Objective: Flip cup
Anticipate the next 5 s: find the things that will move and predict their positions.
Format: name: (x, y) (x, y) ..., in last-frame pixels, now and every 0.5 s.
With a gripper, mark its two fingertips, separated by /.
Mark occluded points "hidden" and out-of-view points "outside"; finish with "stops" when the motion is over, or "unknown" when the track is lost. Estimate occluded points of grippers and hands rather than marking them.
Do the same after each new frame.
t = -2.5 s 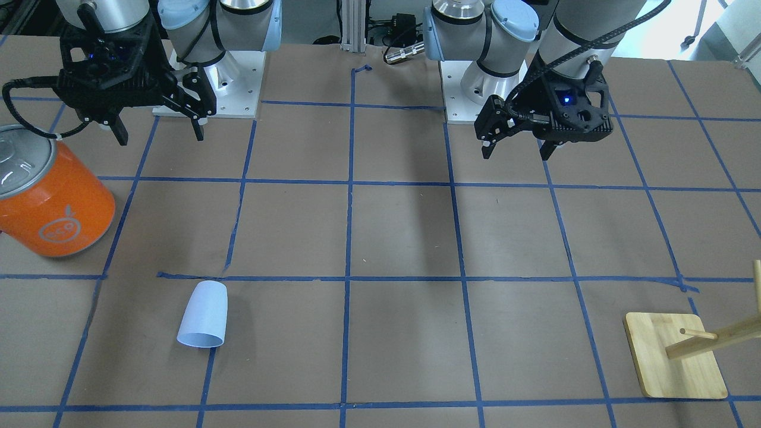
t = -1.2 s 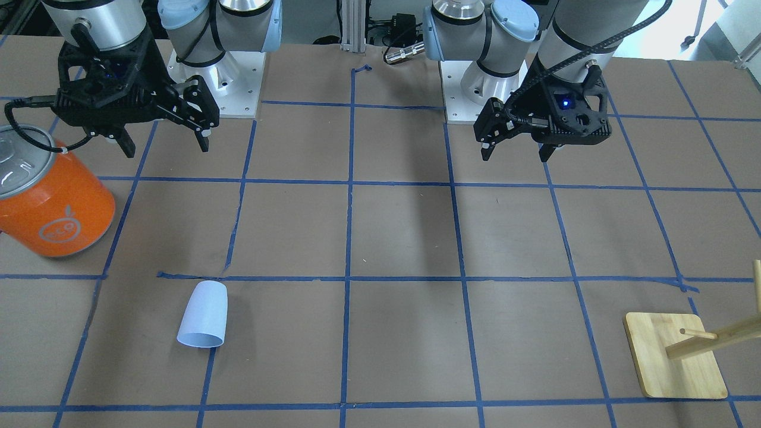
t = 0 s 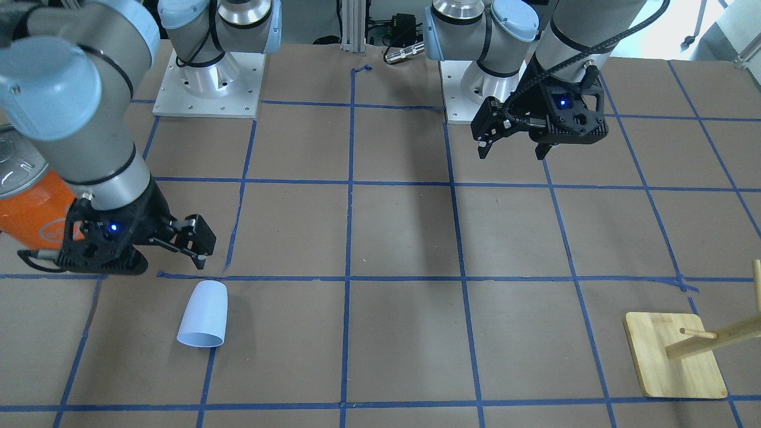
light blue cup: (203, 315) (203, 315) (203, 315) (205, 315) (207, 315) (215, 311) (275, 296) (329, 283) (346, 279) (363, 275) (370, 275)
robot's left gripper: (535, 156)/(483, 156) (534, 157)/(481, 157) (533, 157)/(480, 157) (532, 157)/(480, 156) (531, 160)/(479, 159) (533, 159)/(481, 158) (540, 157)/(487, 157) (540, 157)/(487, 157) (539, 156)/(487, 157) (552, 158)/(499, 159) (557, 163)/(506, 165)
robot's right gripper: (200, 261)/(140, 259) (217, 314)/(163, 313) (226, 318)/(176, 317) (231, 325)/(183, 325) (230, 326)/(191, 326) (224, 322)/(210, 322) (277, 304)/(264, 309) (345, 279)/(337, 289) (368, 267)/(365, 278) (379, 270)/(377, 281) (379, 271)/(377, 285)

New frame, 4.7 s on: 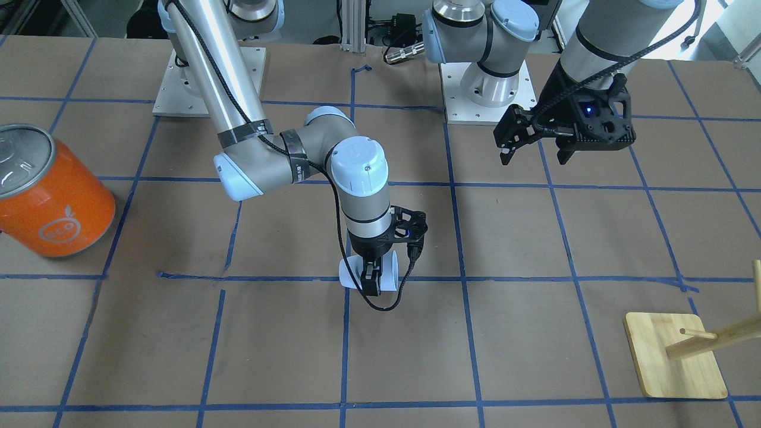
robot's left gripper: (557, 160)/(505, 162) (556, 163)/(505, 165) (558, 162)/(507, 164) (559, 162)/(507, 164) (556, 168)/(504, 170) (531, 180)/(482, 178) (506, 192)/(459, 187) (469, 221)/(425, 212) (440, 247)/(400, 237) (420, 265)/(382, 256) (411, 275)/(374, 266)
robot's right gripper: (380, 272)/(378, 282) (379, 264)/(375, 291) (380, 258)/(374, 295) (365, 259)/(355, 295) (309, 239)/(283, 276) (272, 196)/(224, 229) (232, 148)/(167, 172) (208, 141)/(141, 153) (190, 135)/(123, 139) (178, 125)/(111, 126) (164, 126)/(97, 125)

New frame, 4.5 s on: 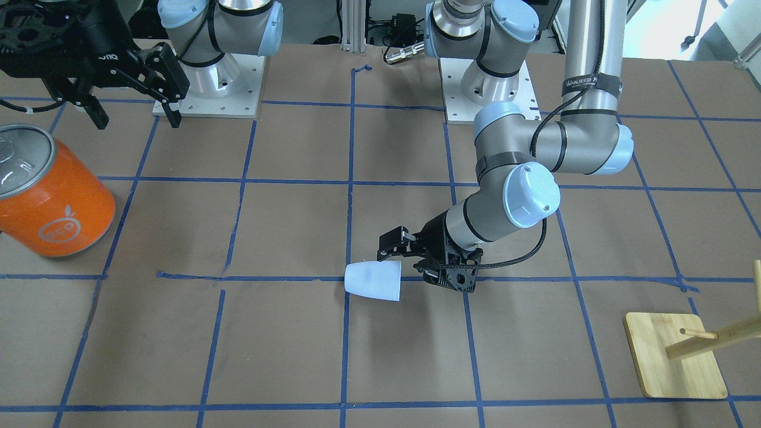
light blue cup: (373, 281) (372, 281) (371, 281) (378, 283) (392, 288) (406, 293) (429, 303) (455, 314) (480, 326) (473, 328) (457, 325)
robot's left gripper: (419, 266)/(381, 257) (410, 276)/(374, 267) (395, 277)/(359, 268) (379, 275)/(363, 272) (376, 277)/(366, 278) (391, 290)/(388, 290) (450, 302)/(447, 302) (471, 315)/(468, 315) (466, 323)/(464, 323) (461, 327)/(458, 327) (445, 326)/(443, 326)

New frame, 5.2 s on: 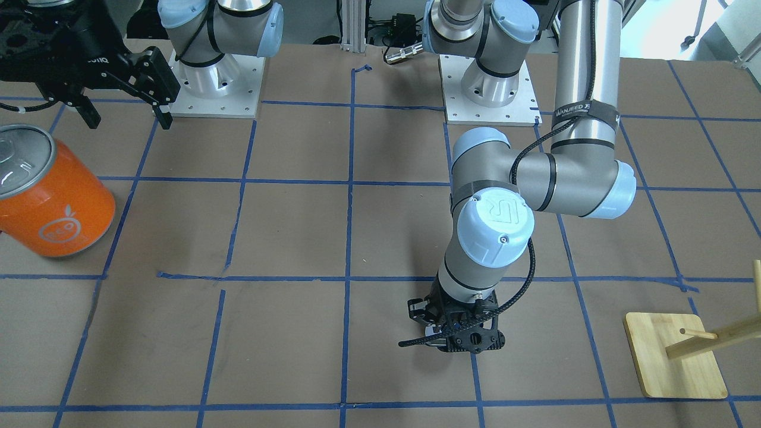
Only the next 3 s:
robot's left gripper: (443, 326)/(438, 327) (448, 323)/(420, 325) (458, 296)/(405, 298) (530, 259)/(470, 259) (562, 240)/(503, 242) (569, 215)/(509, 217) (578, 196)/(521, 196)

